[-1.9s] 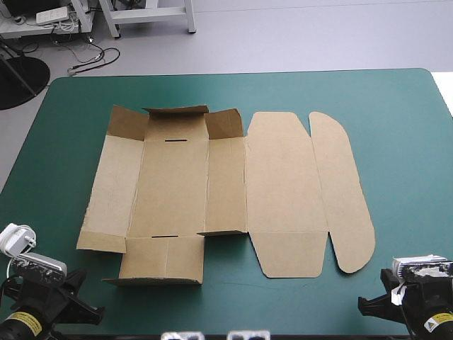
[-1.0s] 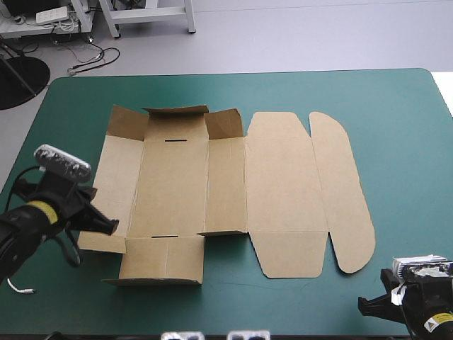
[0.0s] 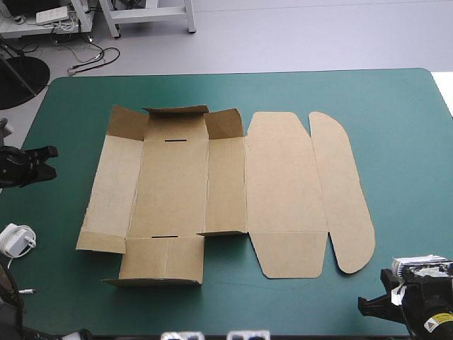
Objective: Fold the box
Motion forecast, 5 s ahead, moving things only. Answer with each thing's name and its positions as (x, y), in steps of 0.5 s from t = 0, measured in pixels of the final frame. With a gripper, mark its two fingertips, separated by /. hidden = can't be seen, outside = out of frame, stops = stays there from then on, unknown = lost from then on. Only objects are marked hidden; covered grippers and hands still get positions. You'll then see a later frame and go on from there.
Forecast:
brown cardboard box: (226, 194) (226, 194) (227, 194) (227, 194) (228, 193) (239, 186) (250, 203) (263, 232) (265, 238) stops
left gripper: (55, 172)/(56, 176) (61, 178)/(53, 184) (99, 181)/(73, 190) (114, 197)/(87, 203) (124, 206)/(101, 212) (131, 170)/(123, 170) (157, 133)/(154, 131) (220, 136)/(219, 132) (237, 152)/(237, 147) (231, 152)/(231, 148) (231, 152)/(231, 148)
right gripper: (382, 271)/(388, 269) (382, 271)/(388, 269) (382, 271)/(388, 269) (382, 271)/(388, 269) (382, 271)/(388, 269) (382, 271)/(388, 269) (382, 271)/(388, 269) (385, 264)/(391, 262) (399, 204)/(404, 201) (394, 127)/(399, 124) (360, 144)/(363, 141)

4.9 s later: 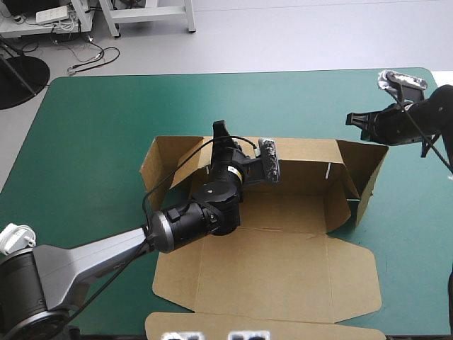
left gripper: (231, 152)/(231, 148) (231, 152)/(231, 148) (232, 151)/(232, 147) (232, 151)/(232, 147) (231, 151)/(231, 147) (232, 150)/(232, 146) (233, 151)/(233, 145) (234, 156)/(234, 142) (243, 169)/(245, 146) (211, 150)/(203, 125) (99, 124)/(89, 113)
right gripper: (361, 137)/(364, 135) (355, 170)/(358, 167) (342, 188)/(345, 183) (333, 211)/(336, 195) (325, 206)/(341, 201) (327, 193)/(340, 191) (328, 187)/(339, 186) (328, 187)/(338, 185) (330, 186)/(339, 185) stops

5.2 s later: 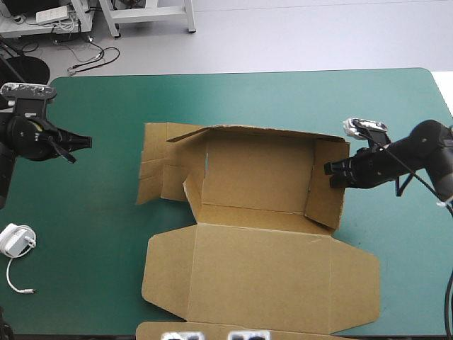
brown cardboard box: (258, 235) (266, 239) (266, 239) (266, 239) (265, 239) (263, 235) (250, 197) (233, 166) (226, 156) (223, 151) (222, 153)
left gripper: (43, 135)/(47, 137) (43, 142)/(47, 144) (44, 144)/(48, 146) (47, 143)/(52, 145) (51, 142)/(56, 144) (59, 141)/(63, 143) (64, 136)/(66, 140) (85, 120)/(86, 124) (109, 108)/(110, 112) (131, 101)/(131, 105) (141, 102)/(142, 106)
right gripper: (331, 182)/(337, 182) (312, 168)/(321, 168) (317, 129)/(333, 130) (321, 152)/(338, 152) (312, 168)/(321, 167) (305, 165)/(311, 164) (310, 122)/(317, 121) (312, 85)/(318, 84) (299, 76)/(305, 75) (281, 75)/(287, 73) (272, 76)/(278, 75)

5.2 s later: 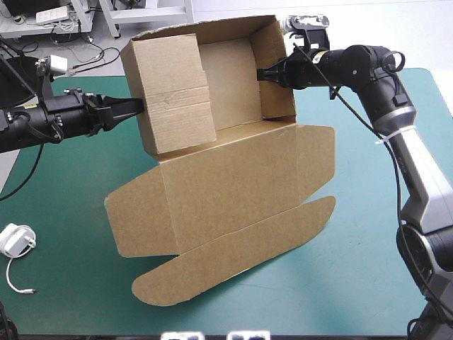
brown cardboard box: (222, 155) (214, 151) (197, 162) (206, 178) (212, 212) (214, 235) (215, 236) (216, 237) (218, 237) (220, 237) (230, 236)
left gripper: (143, 103)/(144, 108) (142, 112)/(143, 116) (125, 119)/(118, 124) (133, 127)/(114, 131) (153, 153)/(139, 154) (168, 171)/(161, 171) (172, 179)/(160, 177) (161, 185)/(144, 181) (132, 178)/(115, 175) (102, 171)/(87, 168) (87, 216)/(76, 213)
right gripper: (270, 77)/(277, 76) (268, 77)/(274, 76) (245, 96)/(251, 94) (254, 105)/(261, 103) (267, 142)/(273, 142) (274, 170)/(280, 170) (272, 169)/(282, 168) (272, 165)/(287, 165) (275, 161)/(291, 161) (277, 157)/(295, 157) (286, 157)/(300, 158)

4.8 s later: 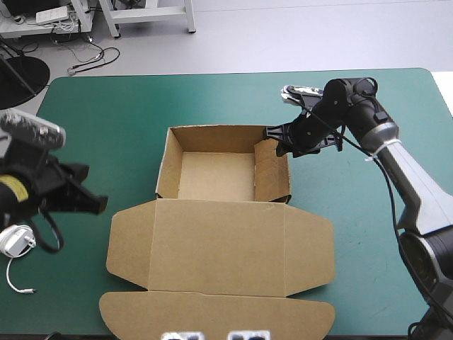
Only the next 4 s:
brown cardboard box: (221, 237) (240, 235) (336, 213) (379, 209) (388, 209) stops
left gripper: (87, 168)/(73, 165) (86, 267)/(79, 264) (86, 288)/(80, 285) (85, 281)/(79, 279) (84, 277)/(78, 274) (87, 275)/(81, 273) (93, 278)/(87, 275) (97, 279)/(91, 276) (98, 280)/(93, 277)
right gripper: (278, 154)/(297, 155) (295, 161)/(304, 160) (404, 149)/(411, 149) outside outside outside (402, 237)/(408, 235) (388, 267)/(394, 265) (386, 267)/(391, 265)

